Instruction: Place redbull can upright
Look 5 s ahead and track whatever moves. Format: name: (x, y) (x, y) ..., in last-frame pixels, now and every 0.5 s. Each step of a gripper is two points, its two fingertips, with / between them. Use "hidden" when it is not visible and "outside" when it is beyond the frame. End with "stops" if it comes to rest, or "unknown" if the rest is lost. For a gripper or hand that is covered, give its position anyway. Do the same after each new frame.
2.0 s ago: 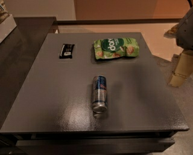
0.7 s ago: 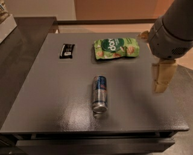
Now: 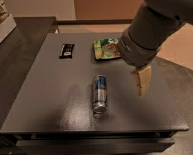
blue and silver Red Bull can: (100, 94) (100, 94) (100, 94) (99, 94) (99, 94) (98, 94) (96, 93) (92, 92) (85, 90) (85, 88) (87, 84)
robot gripper with tan fingers: (102, 48)/(141, 96) (85, 60)/(134, 97) (75, 72)/(129, 94) (73, 81)/(124, 91) (79, 85)/(117, 91) (85, 88)/(110, 91) (87, 89)/(105, 90) (84, 87)/(102, 88) (75, 83)/(95, 84) (76, 81)/(95, 82) (77, 77)/(96, 77)

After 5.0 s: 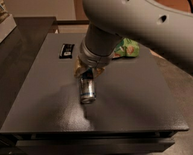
blue and silver Red Bull can: (87, 84) (87, 75) (87, 68) (85, 64) (82, 61) (80, 60) (79, 60) (82, 61) (84, 62) (87, 64) (89, 66)
robot gripper with tan fingers: (77, 77)/(96, 77) (77, 70)/(95, 68) (77, 64)/(93, 61) (74, 59)/(89, 55) (71, 57)/(85, 51) (70, 56)/(82, 49) (70, 58)/(81, 49) (73, 60)/(84, 50) (76, 61)/(86, 51) (80, 63)/(90, 52) (84, 64)/(92, 54)

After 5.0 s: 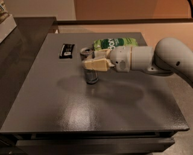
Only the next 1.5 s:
robot gripper with tan fingers: (84, 64)/(92, 54) (85, 65)/(93, 55) (85, 68)/(95, 53) (85, 73)/(97, 50)

